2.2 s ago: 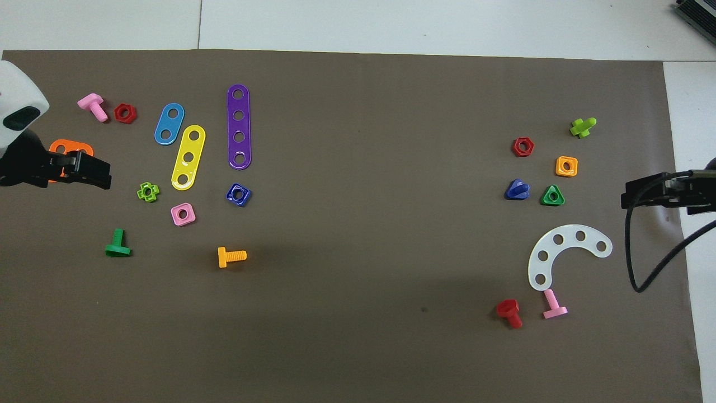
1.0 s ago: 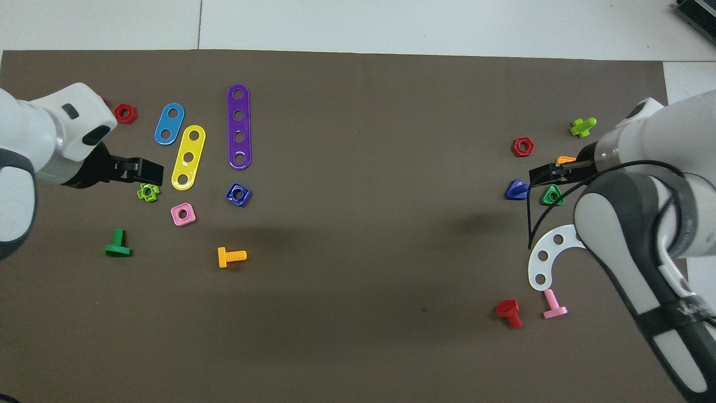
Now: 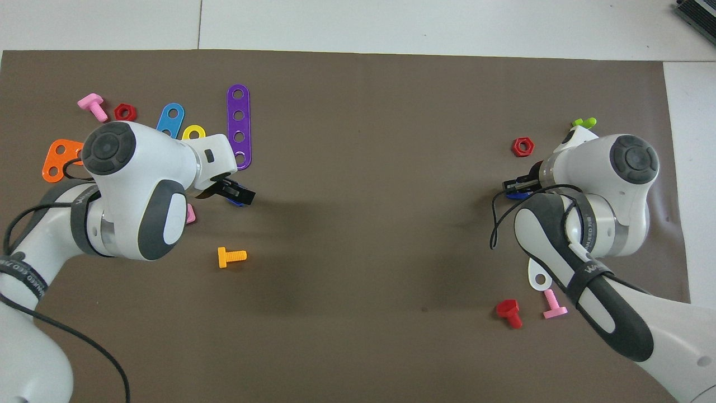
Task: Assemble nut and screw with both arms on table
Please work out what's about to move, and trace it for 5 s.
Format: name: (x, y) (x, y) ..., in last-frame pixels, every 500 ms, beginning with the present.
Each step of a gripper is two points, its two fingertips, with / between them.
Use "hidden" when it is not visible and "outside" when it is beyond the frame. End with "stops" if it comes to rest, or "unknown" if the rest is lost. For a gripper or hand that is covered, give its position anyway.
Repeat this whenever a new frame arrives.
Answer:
blue square nut: (238, 195) (238, 195) (238, 195) (238, 195) (238, 195) (238, 195) (238, 195) (238, 194) (238, 183) (284, 179) (329, 175)
blue triangular-head screw: (517, 190) (517, 190) (517, 190) (518, 188) (472, 165) hidden hidden (351, 189) stops
robot's left gripper: (246, 192)/(212, 177) (254, 195)/(224, 178) (254, 198)/(227, 181) (251, 198)/(226, 182) (250, 199)/(226, 183) (244, 199)/(224, 184) (242, 198)/(227, 186) (242, 197)/(227, 186) (247, 184)/(228, 179) (301, 177)/(280, 178) (339, 171)/(318, 174)
robot's right gripper: (527, 183)/(508, 187) (526, 185)/(509, 189) (526, 188)/(510, 191) (523, 187)/(515, 189) (475, 165)/(467, 165) (378, 173)/(369, 173) (356, 185)/(348, 185) (377, 180)/(343, 178) (502, 141)/(454, 129) (639, 156)/(581, 145) (707, 196)/(640, 187)

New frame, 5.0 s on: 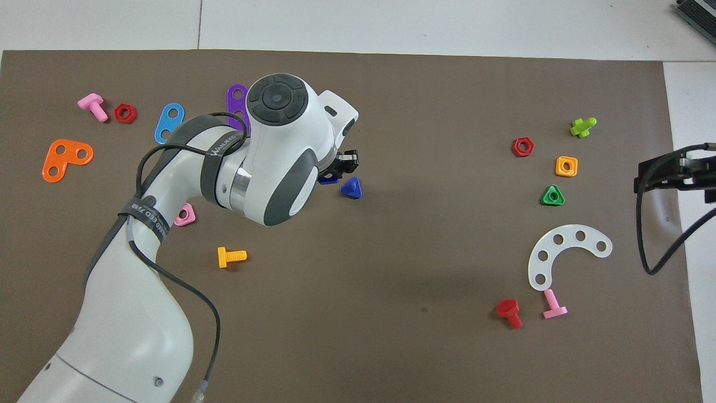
blue square nut: (329, 175) hidden hidden hidden hidden (351, 190) stops
robot's left gripper: (338, 171)/(317, 174) (357, 177)/(337, 180) (361, 175)/(341, 178) (360, 179)/(340, 182) (360, 184)/(341, 187) (362, 186)/(339, 189) (367, 178)/(330, 183) (263, 122)/(223, 129) (137, 113)/(91, 120) (106, 139)/(52, 145) (83, 168)/(22, 170)
robot's right gripper: (707, 195)/(640, 186) (693, 202)/(628, 194) (691, 204)/(627, 196) (690, 205)/(626, 197) (683, 197)/(620, 188) stops

